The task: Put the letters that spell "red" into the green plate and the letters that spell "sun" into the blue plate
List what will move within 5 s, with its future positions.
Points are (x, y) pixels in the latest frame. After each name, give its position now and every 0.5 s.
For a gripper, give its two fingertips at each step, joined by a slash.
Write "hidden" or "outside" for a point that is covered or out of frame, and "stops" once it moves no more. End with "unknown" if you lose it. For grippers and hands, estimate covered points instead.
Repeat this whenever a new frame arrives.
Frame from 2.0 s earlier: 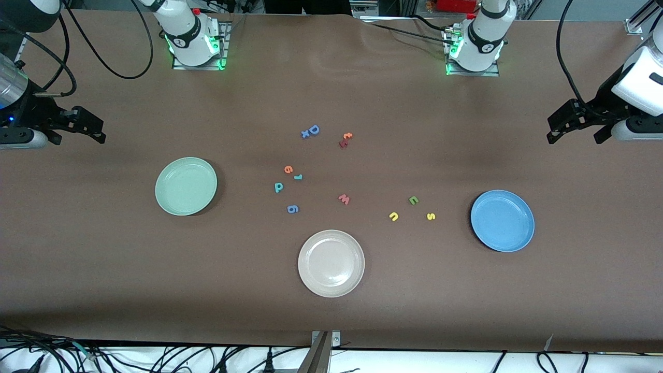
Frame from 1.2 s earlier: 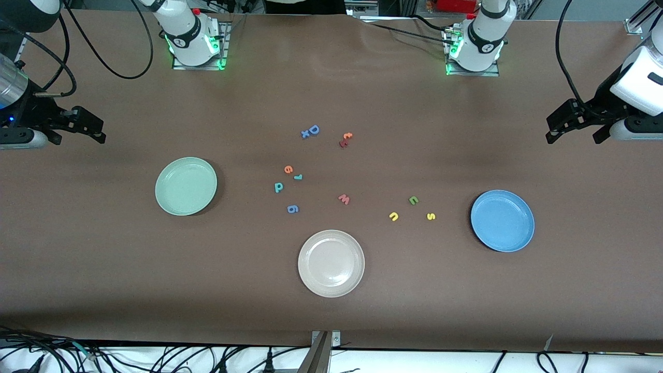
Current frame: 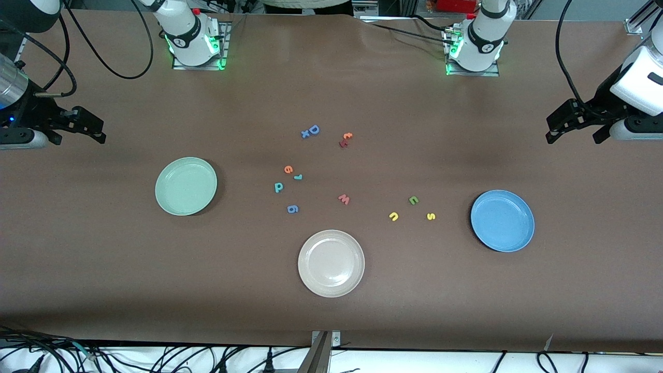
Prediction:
robot's right gripper: (63, 142)/(103, 140) (63, 142)/(103, 140) (63, 142)/(103, 141) (63, 142)/(103, 141) (63, 142)/(103, 141) (63, 142)/(103, 141) (63, 142)/(103, 141) (63, 142)/(103, 141) (64, 142)/(104, 141) (73, 143)/(112, 141) (123, 149)/(160, 146)

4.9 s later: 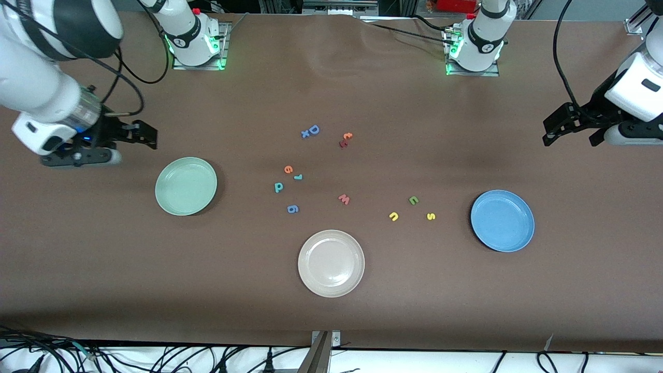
robot's left gripper: (546, 142)/(588, 142) (522, 169)/(560, 170) (497, 189)/(531, 190) (465, 192)/(498, 195) (439, 204)/(469, 207) (428, 208)/(456, 210) (423, 214)/(450, 214) (419, 215)/(444, 213) stops
robot's right gripper: (115, 148)/(152, 146) (175, 167)/(209, 162) (235, 182)/(264, 180) (256, 189)/(284, 187) (262, 190)/(287, 188) (266, 189)/(285, 187) (273, 189)/(280, 188) (263, 192)/(271, 191) (203, 195)/(212, 194) (166, 192)/(175, 191) (169, 189)/(178, 188)

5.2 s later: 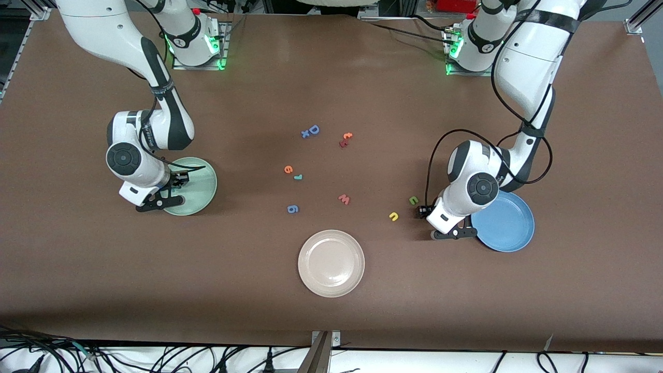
robot's left gripper: (420, 215)/(440, 213) (422, 215)/(434, 214) (423, 215)/(431, 214) (438, 222)/(446, 222) (474, 228)/(483, 229) (495, 227)/(504, 230) (494, 221)/(509, 227) (478, 218)/(505, 227) (441, 209)/(469, 208) (429, 208)/(455, 197) (417, 206)/(440, 193)
robot's right gripper: (170, 188)/(178, 186) (164, 188)/(181, 185) (155, 191)/(183, 186) (177, 188)/(206, 185) (204, 180)/(233, 181) (245, 169)/(271, 176) (272, 171)/(294, 180) (289, 176)/(308, 183) (292, 178)/(306, 183) (293, 178)/(306, 182) (298, 180)/(302, 181)

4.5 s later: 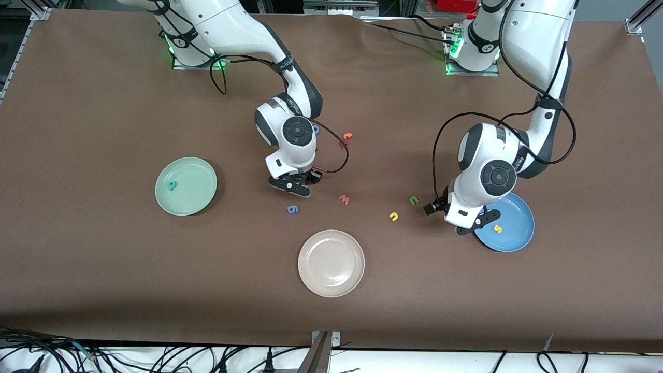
robot's left gripper: (429, 208)/(454, 197) (417, 207)/(439, 193) (410, 209)/(431, 196) (408, 209)/(429, 194) (404, 207)/(424, 192) (404, 206)/(422, 192) (405, 204)/(418, 195) (409, 202)/(415, 198) (413, 204)/(420, 201) (462, 214)/(470, 213) (488, 216)/(496, 217)
robot's right gripper: (293, 178)/(306, 182) (298, 180)/(302, 181) (296, 180)/(299, 181) (293, 180)/(296, 181) (272, 190)/(276, 191) (249, 199)/(253, 199) (213, 205)/(217, 206) (187, 201)/(191, 202) (184, 188)/(187, 189) (190, 183)/(195, 184) (179, 178)/(202, 184)

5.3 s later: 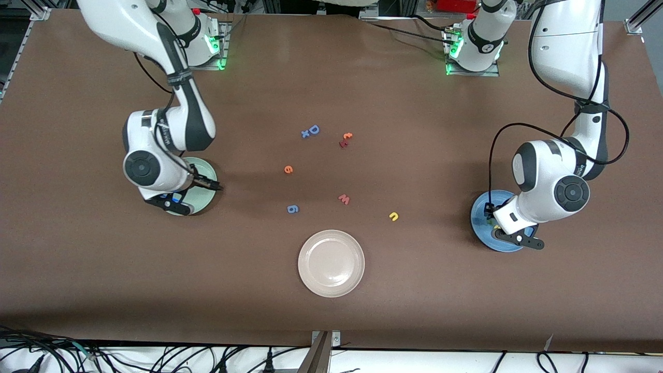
robot's left gripper: (488, 217)/(500, 220) (484, 216)/(503, 220) (451, 212)/(469, 212) (414, 207)/(432, 204) (400, 204)/(418, 207) (399, 210)/(416, 218) (394, 214)/(410, 222) (385, 209)/(400, 217) (386, 209)/(400, 217) (386, 212)/(399, 220) (389, 215)/(396, 219)
robot's right gripper: (186, 174)/(212, 184) (237, 159)/(261, 172) (267, 158)/(289, 172) (276, 163)/(296, 177) (281, 165)/(299, 176) (281, 165)/(295, 174) (284, 168)/(292, 173) (278, 169)/(285, 173) (230, 166)/(238, 170) (182, 180)/(191, 183) (182, 191)/(191, 193)

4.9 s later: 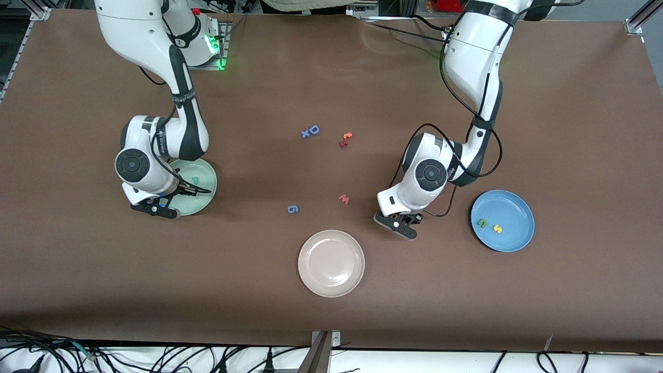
robot's left gripper: (388, 214)/(397, 219) (400, 222)/(407, 226) (454, 232)/(461, 238) (488, 230)/(494, 236) (496, 225)/(503, 231) (493, 220)/(508, 234) (505, 219)/(523, 234) (520, 192)/(540, 200) (533, 178)/(556, 183) (537, 171)/(561, 175) (536, 170)/(560, 174)
robot's right gripper: (180, 191)/(188, 193) (182, 189)/(201, 194) (166, 180)/(193, 184) (148, 161)/(179, 161) (123, 151)/(160, 147) (100, 137)/(138, 133) (52, 106)/(94, 105) (60, 123)/(101, 120) (45, 123)/(87, 120) (47, 130)/(88, 126) (48, 130)/(90, 125)

